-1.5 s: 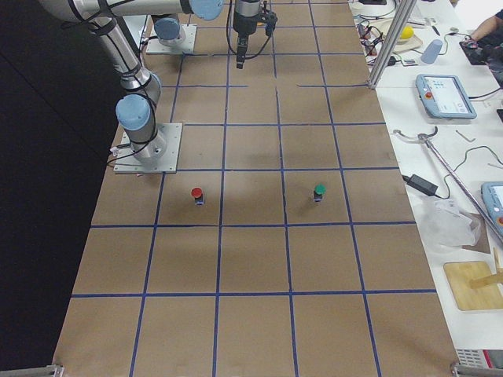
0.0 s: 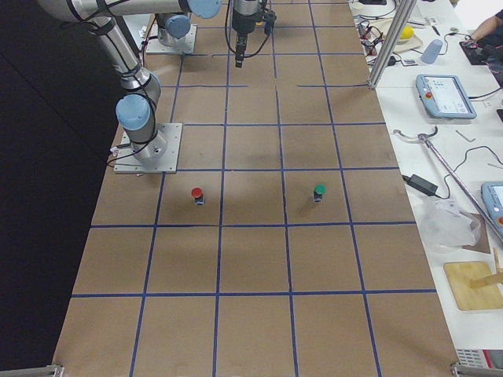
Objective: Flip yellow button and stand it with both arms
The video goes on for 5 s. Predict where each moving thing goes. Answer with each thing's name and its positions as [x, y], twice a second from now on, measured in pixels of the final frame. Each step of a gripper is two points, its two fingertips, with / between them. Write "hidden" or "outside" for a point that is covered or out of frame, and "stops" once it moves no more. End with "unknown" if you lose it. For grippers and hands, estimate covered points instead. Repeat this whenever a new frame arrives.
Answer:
robot's left gripper: [256, 10]/[259, 18] [256, 15]/[258, 19] [260, 15]/[262, 17] [267, 24]/[269, 24] [276, 28]/[277, 24] [278, 22]/[278, 15] [274, 12]/[273, 4] [269, 11]/[268, 2] stops
robot's right gripper: [240, 52]/[238, 67] [240, 55]/[238, 71] [239, 58]/[237, 73] [241, 55]/[237, 71] [261, 40]/[249, 57] [283, 18]/[265, 35] [290, 8]/[271, 26] [295, 4]/[276, 20] [290, 1]/[272, 17] [285, 4]/[268, 18] [281, 7]/[271, 16]

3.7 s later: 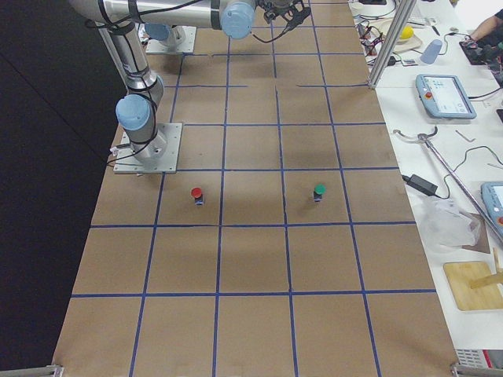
yellow push button: hidden hidden hidden hidden hidden [280, 21] [272, 62] [264, 102] [259, 146] [260, 170] [262, 188]
robot's left gripper: [269, 12]/[268, 2] [269, 13]/[268, 4] [269, 13]/[268, 4] [269, 13]/[268, 4] [269, 18]/outside [273, 21]/outside [284, 19]/[285, 4] [282, 8]/[286, 7] outside/[275, 3] outside outside
robot's right gripper: [293, 2]/[274, 18] [288, 2]/[270, 18] [284, 5]/[269, 18] [281, 7]/[272, 15] [281, 6]/[273, 14] [284, 17]/[276, 25] [274, 54]/[270, 63] [268, 94]/[268, 102] [263, 137]/[266, 146] [257, 165]/[261, 173] [260, 183]/[265, 191]

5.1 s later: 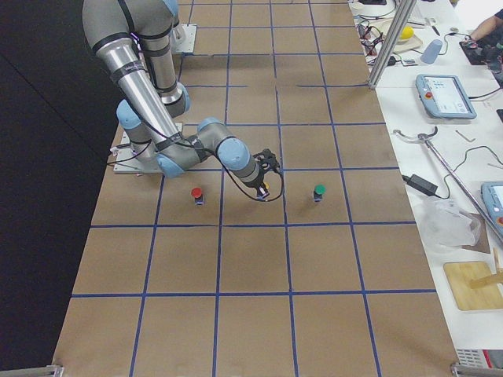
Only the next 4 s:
robot's right gripper: [260, 185]/[265, 193] [260, 184]/[265, 192] [259, 183]/[264, 192] [255, 178]/[266, 196] [253, 160]/[260, 181] [256, 103]/[255, 125] [253, 50]/[246, 67] [247, 51]/[241, 66] [249, 56]/[244, 70]

